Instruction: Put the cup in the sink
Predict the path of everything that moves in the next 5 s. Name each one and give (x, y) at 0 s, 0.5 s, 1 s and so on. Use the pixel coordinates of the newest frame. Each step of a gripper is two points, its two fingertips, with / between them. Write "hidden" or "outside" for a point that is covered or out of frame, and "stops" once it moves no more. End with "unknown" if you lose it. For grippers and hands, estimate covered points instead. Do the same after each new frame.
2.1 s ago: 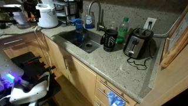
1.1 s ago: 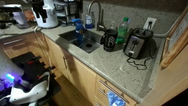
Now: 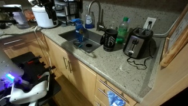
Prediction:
gripper: (55, 24)/(51, 19) (65, 24)/(63, 19) (77, 26)/(77, 20) (84, 30)/(85, 23) (84, 30)/(85, 23) (88, 29)/(90, 22) (95, 30)/(97, 24) (102, 34)/(104, 28) stops

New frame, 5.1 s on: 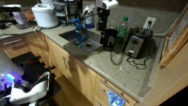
black cup with white logo: (110, 40) (110, 40) (110, 40) (110, 40) (110, 40) (110, 39) (108, 36) (104, 33) (100, 35) (95, 38) (92, 40)
gripper: (103, 35)/(105, 28) (106, 36)/(109, 30) (108, 38)/(111, 32) (108, 40)/(111, 35) (110, 39)/(110, 37) (110, 38)/(110, 37) (109, 36)/(109, 35) (105, 30)/(105, 30) (100, 32)/(100, 31) (96, 34)/(96, 34) (93, 38)/(93, 38)

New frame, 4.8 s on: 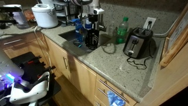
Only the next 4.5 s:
black cup with white logo: (93, 39) (92, 42) (91, 43) (90, 44) (90, 45) (91, 46) stops
gripper: (94, 36)/(94, 36) (93, 40)/(93, 40) (92, 41)/(92, 40) (91, 41)/(91, 41) (91, 42)/(91, 42) (93, 45)/(93, 44) (94, 44)/(94, 44) (95, 44)/(95, 44) (96, 44)/(96, 41) (99, 39)/(98, 34)

